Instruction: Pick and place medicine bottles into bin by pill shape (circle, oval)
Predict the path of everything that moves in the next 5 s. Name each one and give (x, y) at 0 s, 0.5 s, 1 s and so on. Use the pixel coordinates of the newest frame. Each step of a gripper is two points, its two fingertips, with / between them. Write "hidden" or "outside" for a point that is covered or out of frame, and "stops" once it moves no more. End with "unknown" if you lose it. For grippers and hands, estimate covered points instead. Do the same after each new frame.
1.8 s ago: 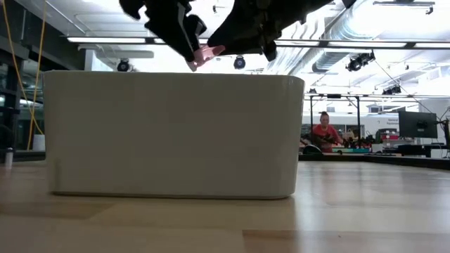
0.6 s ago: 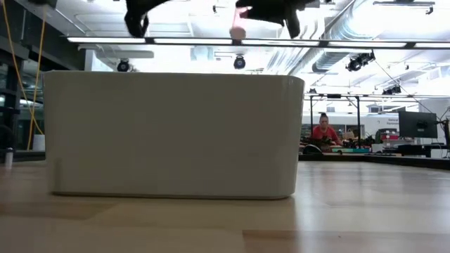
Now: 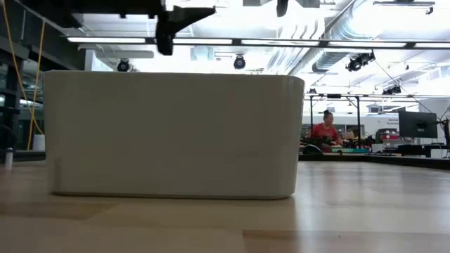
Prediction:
pink medicine bottle with white cap: hidden hidden hidden hidden hidden hidden (207, 14) (210, 19) (210, 18) (210, 17) (223, 22)
robot's left gripper: outside outside outside outside outside outside (199, 26)/(196, 18) (207, 25)/(204, 19) (209, 24)/(205, 18) (209, 24)/(205, 18) (206, 20)/(201, 12)
robot's right gripper: outside outside outside outside outside outside outside/(237, 6) (216, 3)/(218, 16) (211, 1)/(214, 12) (212, 4)/(213, 10) (226, 6)/(226, 11)

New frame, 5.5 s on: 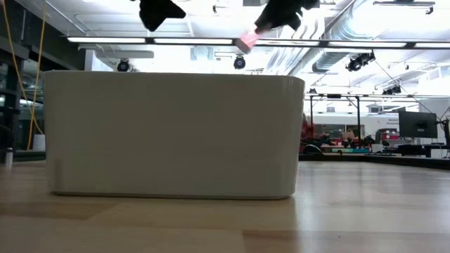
robot's left gripper: (184, 4)/outside outside outside outside outside outside outside outside outside stops
robot's right gripper: (254, 24)/(254, 29) outside outside outside outside outside outside outside outside outside outside

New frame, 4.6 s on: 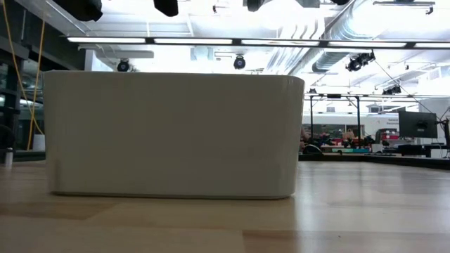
robot's right gripper: outside outside outside outside (241, 89)/(253, 101) (242, 135)/(257, 138) (247, 155)/(262, 156) (247, 160)/(261, 161) (254, 163)/(261, 163) (252, 157)/(259, 157) (244, 109)/(249, 111)

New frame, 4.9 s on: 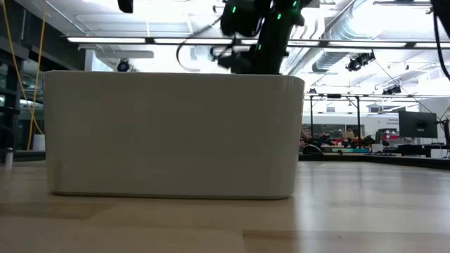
pink medicine bottle with white cap: hidden (231, 27) (225, 28) (224, 28) (223, 28) (224, 28) (226, 30) (222, 33) (188, 38) (164, 48) (157, 59)
robot's left gripper: outside outside outside (211, 10)/outside (212, 14)/outside (214, 12)/(215, 3) (217, 10)/(217, 3) (215, 11)/(215, 5) (187, 24)/(187, 19) outside (156, 77)/(141, 74)
robot's right gripper: (246, 123)/(252, 125) (222, 31)/(226, 37) (214, 25)/(216, 31) (213, 26)/(215, 31) (212, 24)/(214, 29) (213, 24)/(214, 29) (214, 26)/(215, 30) (215, 25)/(218, 35) (242, 6)/(242, 18) (276, 11)/(276, 20) (278, 13)/(278, 22)

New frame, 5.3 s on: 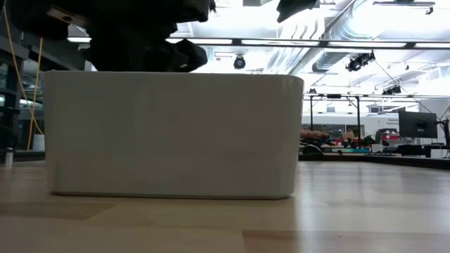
robot's left gripper: (158, 105)/(143, 104) (165, 101)/(139, 98) (173, 6)/outside outside outside (108, 11)/(108, 11) (105, 18)/(105, 18) stops
robot's right gripper: (278, 13)/(278, 22) (278, 13)/(278, 22) (275, 11)/(275, 20) (271, 5)/(272, 16) outside/(268, 0) outside (311, 13)/(311, 13) (353, 31)/(353, 31) (355, 59)/(355, 59) (349, 71)/(349, 71) (349, 71)/(349, 71)

